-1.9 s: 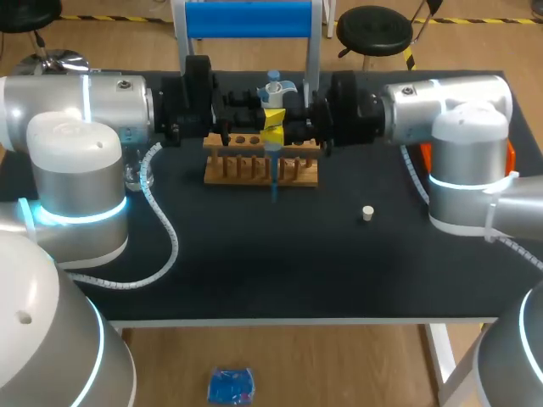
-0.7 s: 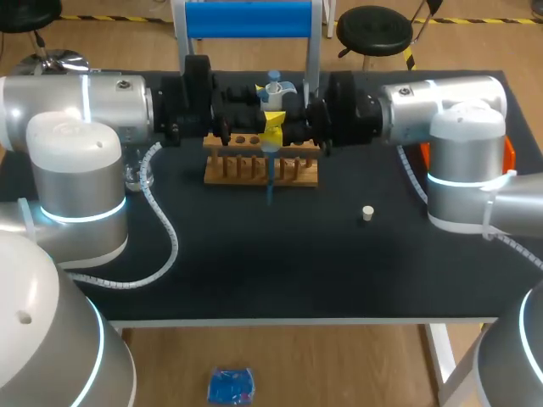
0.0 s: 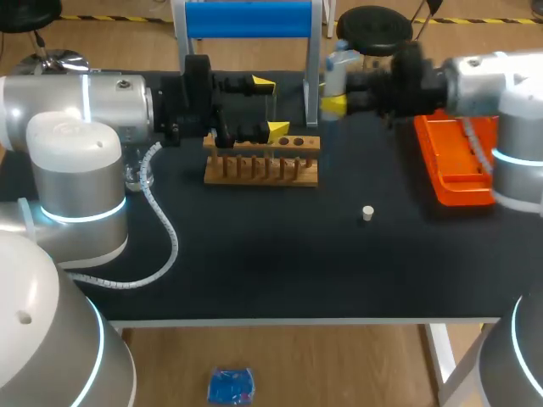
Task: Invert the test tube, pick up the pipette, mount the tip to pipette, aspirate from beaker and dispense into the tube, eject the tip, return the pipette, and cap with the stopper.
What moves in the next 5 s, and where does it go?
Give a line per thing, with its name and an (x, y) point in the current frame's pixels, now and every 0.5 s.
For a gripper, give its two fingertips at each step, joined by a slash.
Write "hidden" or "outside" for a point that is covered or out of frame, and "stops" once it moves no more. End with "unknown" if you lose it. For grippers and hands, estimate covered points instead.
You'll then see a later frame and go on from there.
white and blue pipette: (334, 95) (440, 74) (487, 83) (514, 89) (513, 89) (513, 89) (513, 89) (513, 89) (516, 88) (518, 86) (518, 92)
translucent pipette tip: (328, 161) (419, 144) (457, 149) (479, 151) (476, 148) (477, 148) (477, 148) (477, 148) (478, 148) (478, 148) (480, 153)
robot's right gripper: (321, 100)/(319, 90) (424, 79)/(423, 69) (490, 89)/(489, 79) (496, 91)/(495, 82) (496, 91)/(495, 82) (496, 91)/(495, 82) (496, 91)/(495, 82) (496, 91)/(495, 82) (504, 89)/(502, 80) (506, 89)/(502, 79) (507, 94)/(503, 85)

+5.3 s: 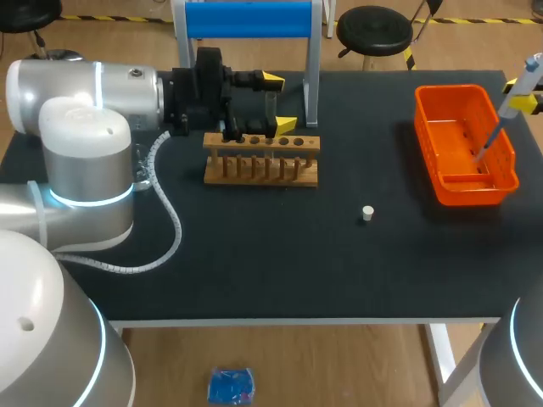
robot's left gripper: (285, 84)/(296, 118) (285, 84)/(296, 118) (285, 84)/(296, 118) (285, 84)/(296, 118) (295, 64)/(309, 97) (381, 17)/(395, 49) (440, 19)/(458, 50) (451, 24)/(470, 55) (471, 38)/(486, 61) (502, 40)/(503, 42) (522, 38)/(522, 38)

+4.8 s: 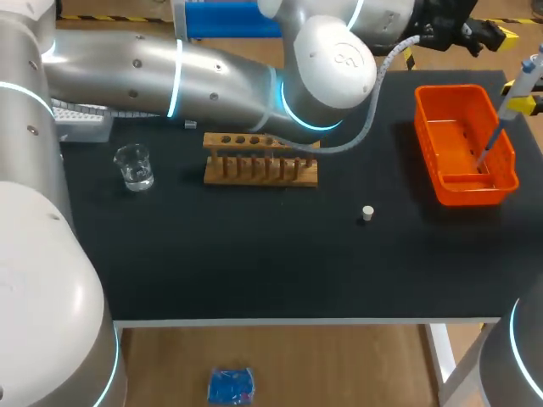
robot's left gripper: (518, 38)/(518, 38) (523, 44)/(523, 44) (526, 43)/(526, 43) (535, 47)/(535, 47) (534, 51)/(534, 51) (530, 54)/(530, 54) (529, 55)/(529, 55) (533, 47)/(533, 47) (537, 49)/(537, 49) (537, 56)/(537, 56) (536, 59)/(536, 59)

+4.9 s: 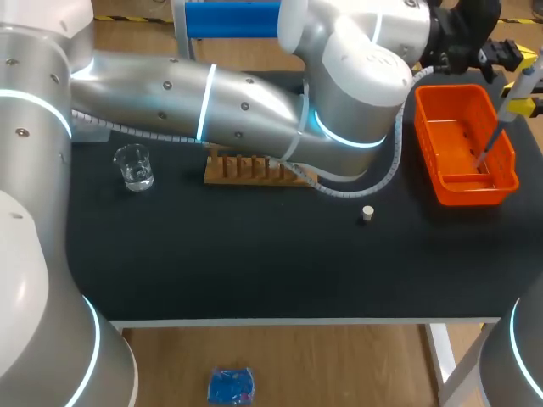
robot's left gripper: (536, 58)/(536, 58) (537, 61)/(537, 61) (538, 67)/(538, 67) (533, 53)/(533, 53) (505, 44)/(520, 67) (448, 58)/(467, 93) (439, 58)/(456, 94) (383, 70)/(396, 110) (327, 90)/(339, 131) (311, 106)/(326, 145) (322, 110)/(335, 148)

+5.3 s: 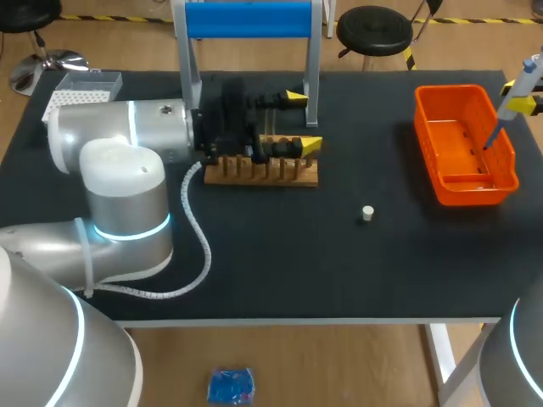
white and blue pipette: (517, 97) (517, 97) (517, 97) (492, 102) (451, 110) (406, 122) (360, 136) (327, 144) (320, 140) (315, 141) (309, 139)
robot's left gripper: (309, 102)/(321, 138) (300, 106)/(313, 139) (300, 105)/(315, 138) (300, 105)/(315, 138) (300, 105)/(315, 138) (300, 105)/(315, 138) (300, 105)/(315, 138) (300, 105)/(315, 138) (302, 102)/(316, 136) (298, 105)/(312, 139) (297, 106)/(312, 139)
robot's right gripper: (505, 102)/(500, 92) (505, 101)/(500, 92) (505, 101)/(500, 92) (503, 104)/(497, 94) (440, 120)/(435, 110) (375, 136)/(371, 126) (337, 146)/(334, 135) (310, 155)/(307, 145) (303, 150)/(301, 140) (297, 151)/(295, 141) (292, 151)/(290, 140)

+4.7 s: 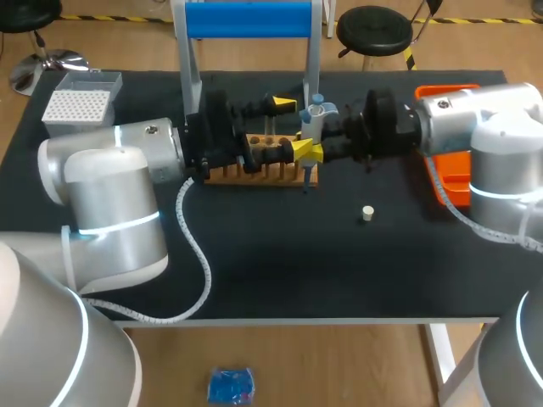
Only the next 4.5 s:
white and blue pipette: (312, 140) (307, 139) (304, 138) stops
robot's left gripper: (297, 106)/(312, 139) (297, 106)/(311, 139) (297, 105)/(311, 139) (299, 110)/(309, 134) (302, 117)/(306, 127) stops
robot's right gripper: (295, 151)/(293, 141) (291, 150)/(288, 139) (287, 148)/(285, 138) (285, 149)/(283, 139) (285, 148)/(282, 138) (289, 156)/(282, 129) (332, 144)/(323, 107) (386, 111)/(386, 77) (348, 47)/(357, 16) (300, 41)/(312, 12)

